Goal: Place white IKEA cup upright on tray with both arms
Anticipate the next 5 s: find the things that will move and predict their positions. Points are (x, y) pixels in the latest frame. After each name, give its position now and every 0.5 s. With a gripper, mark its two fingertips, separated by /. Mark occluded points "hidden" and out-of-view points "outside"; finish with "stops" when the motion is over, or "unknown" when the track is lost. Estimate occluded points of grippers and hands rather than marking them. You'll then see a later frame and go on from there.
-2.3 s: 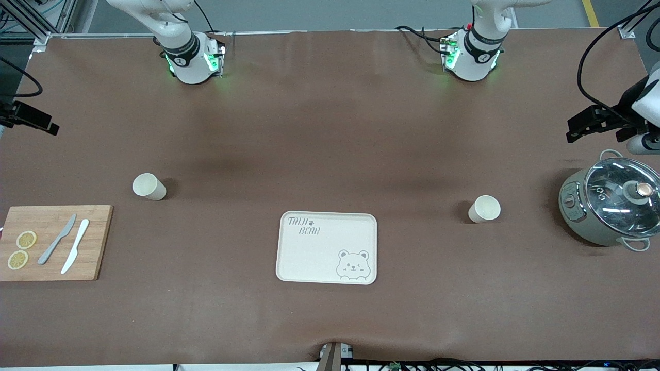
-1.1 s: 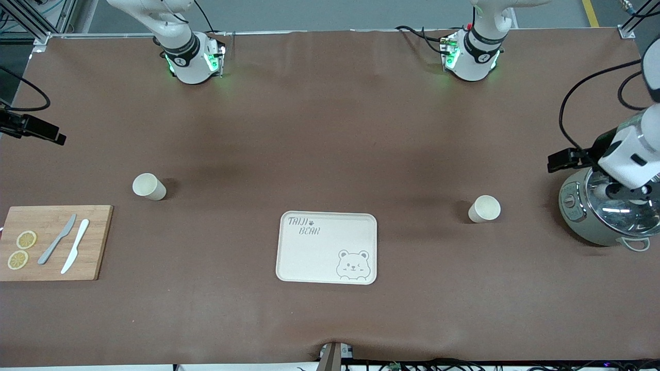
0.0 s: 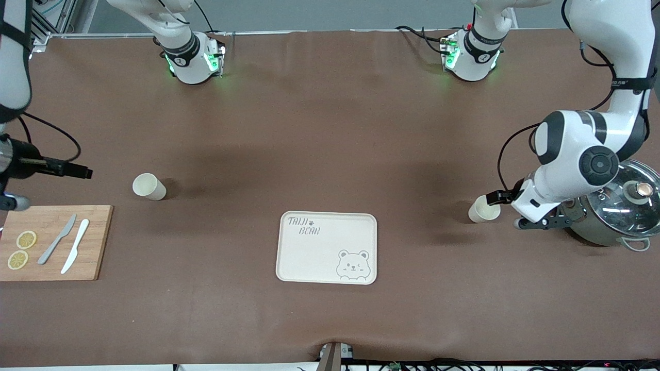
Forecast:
white cup: (148, 187) (148, 187) (148, 187) (148, 187) (149, 187) (150, 187) (159, 190) (168, 194) (195, 202) (241, 217) (274, 227)
white cup: (485, 209) (484, 209) (484, 209) (484, 209) (481, 211) (458, 217) (428, 224) (398, 231) (376, 234) (365, 231) (361, 232)
robot's left gripper: (491, 203)/(522, 201) (488, 204)/(512, 202) (485, 205)/(506, 203) (485, 207)/(496, 206) (489, 211)/(490, 211) (465, 217)/(466, 216) (432, 227)/(433, 227) (402, 235)/(403, 235) (384, 233)/(385, 233) (371, 228)/(372, 228) (364, 230)/(374, 226)
robot's right gripper: (53, 167)/(89, 174) (80, 182)/(111, 188) (96, 185)/(125, 189) (115, 181)/(140, 185) (127, 182)/(143, 184) (137, 183)/(137, 183) (124, 181)/(124, 181) (127, 189)/(128, 189) (187, 194)/(187, 194) (236, 208)/(237, 208) (268, 219)/(269, 220)

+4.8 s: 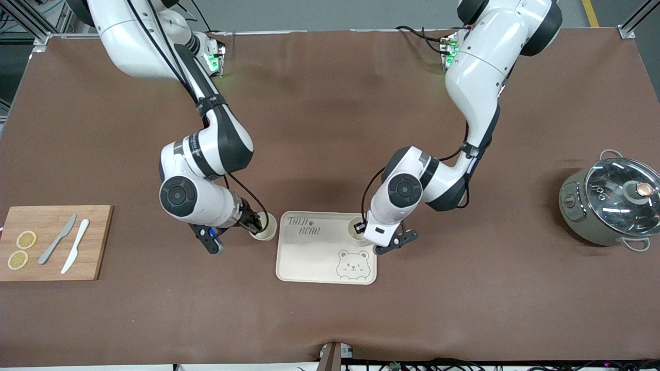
white cup: (263, 226) (286, 228) stops
robot's left gripper: (367, 228)/(369, 228) (361, 236)/(380, 227) (395, 238)/(422, 223) (451, 226)/(481, 210) (511, 207)/(543, 188) (575, 167)/(613, 151) (591, 150)/(635, 142) (590, 142)/(634, 135) (581, 136)/(625, 130) (577, 132)/(622, 129) (577, 132)/(622, 129)
robot's right gripper: (255, 216)/(256, 217) (282, 218)/(282, 219) (286, 219)/(286, 220) (281, 212)/(294, 229) (250, 193)/(271, 216) (174, 185)/(203, 205) (86, 179)/(122, 186) (44, 151)/(85, 152) (43, 136)/(86, 133) (38, 137)/(82, 134) (35, 137)/(79, 134)

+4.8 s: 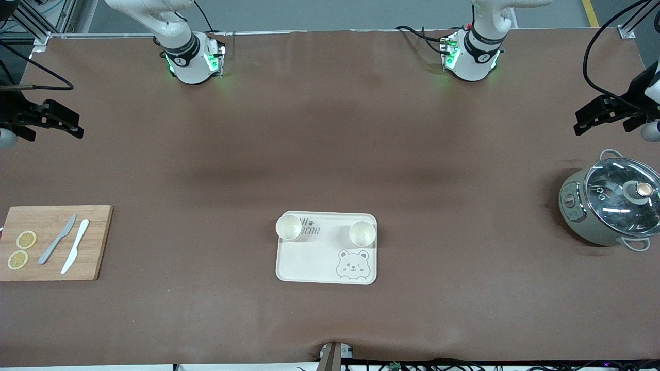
robot's left gripper: (578, 132)/(623, 128) (576, 132)/(621, 129) (576, 132)/(621, 129) (576, 132)/(621, 129) (575, 132)/(620, 129) (575, 132)/(620, 129) (575, 132)/(620, 129) (575, 132)/(620, 129) (566, 131)/(612, 129) (555, 128)/(600, 128) (560, 128)/(604, 127)

